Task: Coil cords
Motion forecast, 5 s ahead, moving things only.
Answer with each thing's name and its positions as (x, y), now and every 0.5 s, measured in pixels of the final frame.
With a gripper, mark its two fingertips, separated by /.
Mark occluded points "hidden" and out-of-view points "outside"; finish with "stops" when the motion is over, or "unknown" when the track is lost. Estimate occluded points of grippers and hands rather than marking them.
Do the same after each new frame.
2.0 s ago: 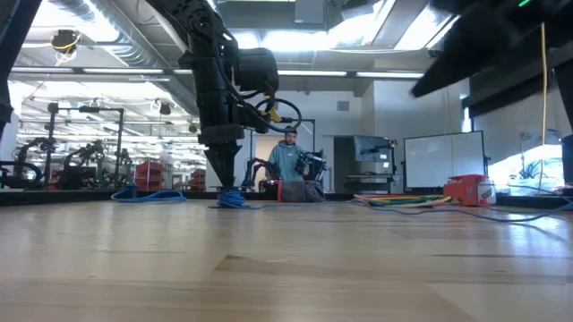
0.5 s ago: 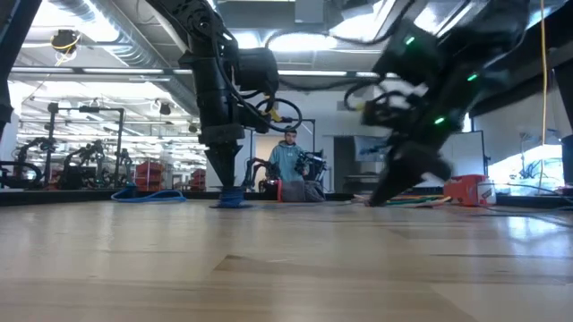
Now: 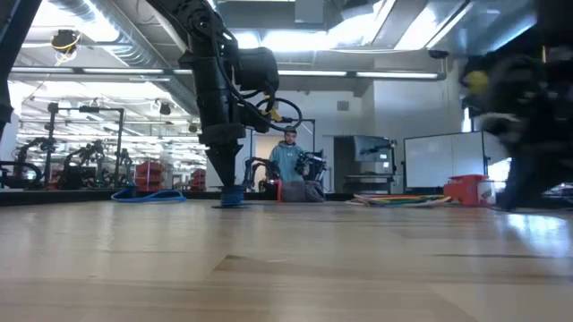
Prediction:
long blue cord: (394, 205) (396, 211) (397, 208) (399, 205) (400, 205) (401, 205) (411, 203) (422, 202) (430, 201) (430, 203) (435, 207)
robot's right gripper: (501, 208)/(500, 208) outside (494, 134)/(484, 141) (457, 148)/(444, 153) (357, 145)/(354, 148) (314, 198)/(315, 195) (306, 204)/(306, 203) (370, 216)/(370, 216) (518, 190)/(518, 189) (559, 134)/(559, 134) (517, 87)/(509, 100)

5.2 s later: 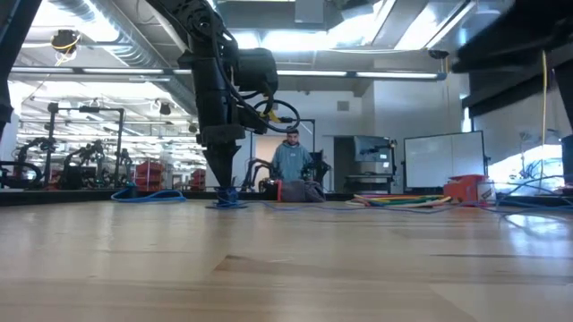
long blue cord: (439, 208) (439, 208) (439, 208) (447, 207) (457, 206) (468, 204) (484, 205) (495, 205) (497, 206) (497, 206) (488, 206)
robot's right gripper: (459, 57)/(455, 71) (345, 125)/(344, 129) (265, 182)/(270, 182) (259, 206)/(261, 204) (290, 191)/(290, 191) (414, 173)/(413, 172) (486, 144)/(485, 144) (523, 159)/(523, 159) (550, 168)/(550, 168) outside/(571, 175) (500, 119)/(491, 126)

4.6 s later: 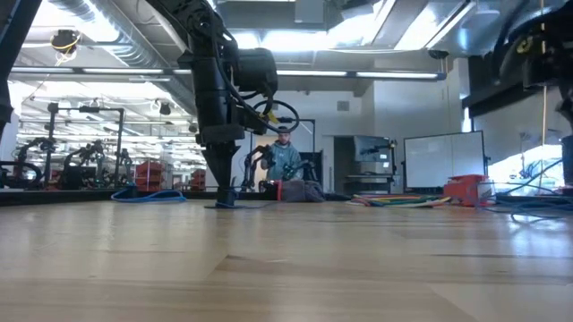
long blue cord: (497, 206) (486, 207) (475, 207) stops
black spool: (226, 198) (229, 198) (232, 198) (232, 198) (232, 198) (233, 198) (234, 198) (234, 198) (234, 198) (239, 198) (239, 198)
robot's left gripper: (226, 187)/(226, 187) (229, 186)/(229, 186) (235, 185)/(235, 185) stops
robot's right gripper: outside (464, 113)/(458, 119) (358, 122)/(361, 125) (338, 159)/(344, 157) (295, 167)/(304, 173) (286, 184)/(293, 186) (290, 189)/(293, 190) (287, 190)/(295, 193) (289, 196)/(290, 196) (349, 215)/(349, 215) (366, 223)/(366, 222)

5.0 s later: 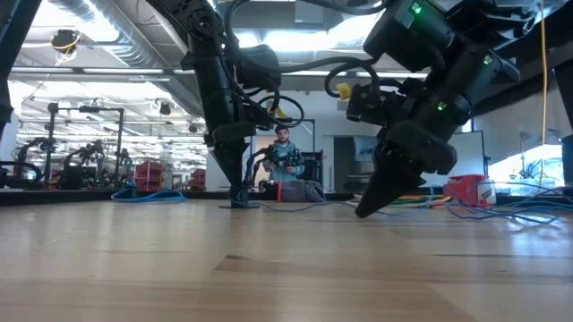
black spool: (239, 198) (235, 198) (231, 198) stops
robot's left gripper: (238, 185)/(238, 185) (228, 184)/(228, 184) (242, 135)/(242, 135) (259, 104)/(259, 104) (233, 86)/(233, 86) (195, 82)/(195, 82) (169, 77)/(169, 77) (157, 78)/(157, 78) (158, 88)/(158, 88) stops
robot's right gripper: (366, 223)/(366, 222) (363, 177)/(362, 176) (368, 137)/(367, 137) (399, 100)/(398, 101) (422, 63)/(421, 64) (438, 61)/(437, 63) (452, 49)/(451, 52) (446, 76)/(445, 78) stops

